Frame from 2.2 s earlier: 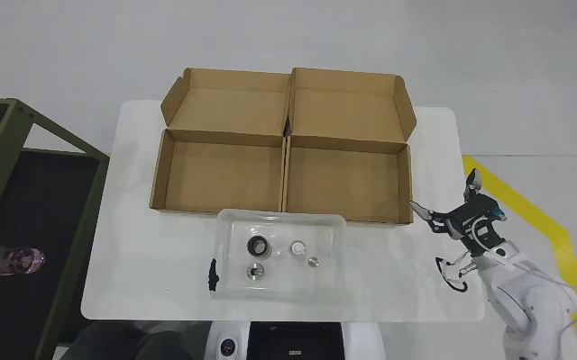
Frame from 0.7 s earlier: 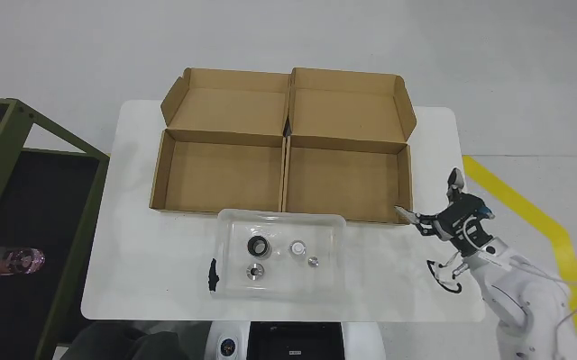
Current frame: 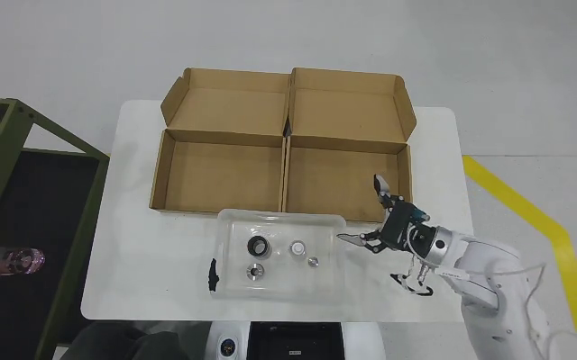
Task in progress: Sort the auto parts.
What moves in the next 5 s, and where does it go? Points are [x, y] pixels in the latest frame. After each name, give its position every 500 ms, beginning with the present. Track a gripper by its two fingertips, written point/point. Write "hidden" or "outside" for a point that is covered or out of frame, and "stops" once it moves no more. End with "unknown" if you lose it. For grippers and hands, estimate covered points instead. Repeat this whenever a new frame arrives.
small white bottle: [298, 249] [298, 249] [298, 249] [298, 249] [298, 249] [295, 249] [287, 246] [289, 225] [295, 199] [307, 176] [312, 162]
robot's right gripper: [337, 239]/[369, 179] [312, 264]/[330, 197] [297, 279]/[306, 212] [291, 292]/[294, 226] [290, 286]/[295, 228] [286, 265]/[289, 239] [279, 257]/[280, 240] [274, 241]/[277, 222] [286, 207]/[290, 187] [304, 175]/[310, 159] [303, 163]/[310, 149]

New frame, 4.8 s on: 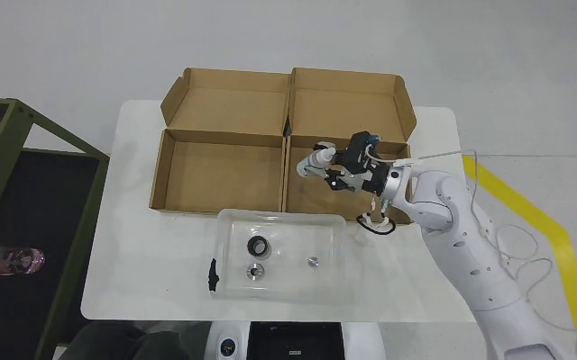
robot's right gripper: [305, 167]/[312, 152] [299, 165]/[306, 152] [301, 168]/[308, 155] [297, 175]/[314, 145] [303, 170]/[317, 137] [300, 227]/[315, 162] [307, 274]/[309, 207] [307, 291]/[303, 227] [311, 291]/[306, 234] [312, 282]/[308, 241] [313, 271]/[310, 250]

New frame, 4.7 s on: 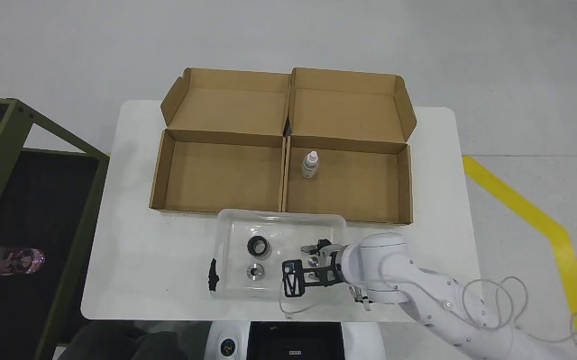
small metal fitting: [313, 262] [306, 259] [293, 248] [286, 221] [305, 193] [325, 177] [335, 171] [341, 170] hidden hidden hidden
robot's right gripper: [312, 278]/[308, 245] [310, 264]/[309, 257] [291, 256]/[291, 248] [281, 227]/[282, 218] [305, 197]/[308, 189] [329, 179]/[333, 171] [337, 173]/[341, 166] [336, 173]/[339, 167] [333, 178]/[335, 172] [330, 180]/[332, 174] [324, 182]/[331, 163]

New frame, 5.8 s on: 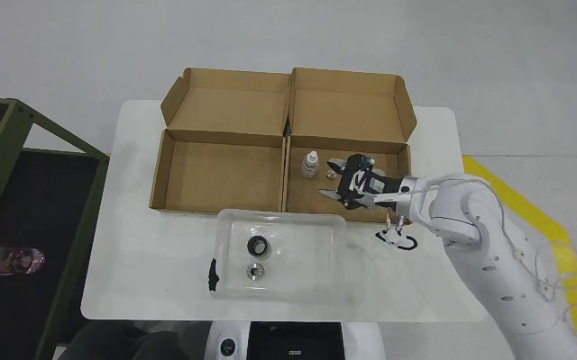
black cylindrical bushing: [259, 247] [259, 247] [259, 247] [259, 247] [259, 247] [259, 247] [258, 246] [253, 243] [246, 237] [244, 224] [246, 202]
robot's right gripper: [318, 194]/[328, 165] [290, 237]/[295, 204] [269, 264]/[269, 231] [257, 267]/[257, 234] [255, 269]/[255, 231] [254, 261]/[255, 225] [253, 262]/[253, 226] [248, 256]/[248, 232] [240, 252]/[242, 225] [236, 245]/[238, 216] [238, 218]/[242, 190]

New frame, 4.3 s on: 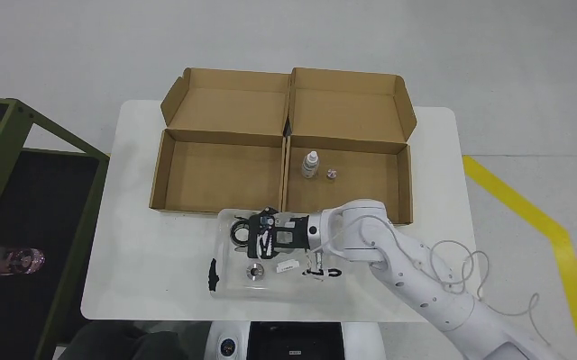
black cylindrical bushing: [243, 233] [245, 211] [248, 185] [252, 172] [255, 165] hidden hidden hidden [261, 159] stops
robot's right gripper: [237, 248]/[238, 220] [237, 232]/[241, 204] [239, 199]/[245, 173] [245, 183]/[252, 160] [247, 171]/[254, 149] [250, 168]/[257, 148] [251, 168]/[261, 142] [236, 169]/[247, 134] [234, 210]/[243, 158] [237, 253]/[240, 195] [239, 279]/[235, 223]

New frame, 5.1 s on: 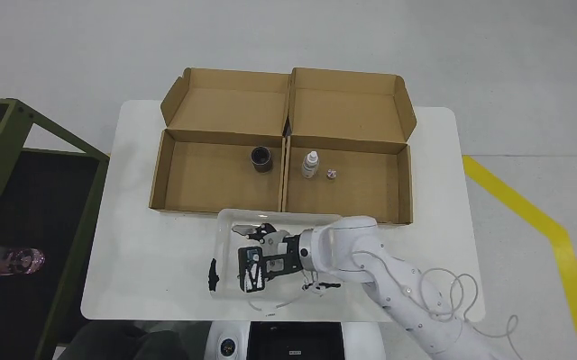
silver flanged nut: hidden hidden hidden [255, 271] [252, 269] [243, 259] [240, 241] [245, 218] [248, 199] [245, 189] [241, 179]
robot's right gripper: [241, 280]/[238, 227] [248, 282]/[245, 234] [251, 292]/[246, 246] [251, 291]/[246, 254] [247, 278]/[245, 262] [237, 269]/[235, 252] [232, 253]/[232, 234] [234, 230]/[235, 210] [245, 205]/[249, 185] [240, 185]/[245, 165] [231, 181]/[235, 163]

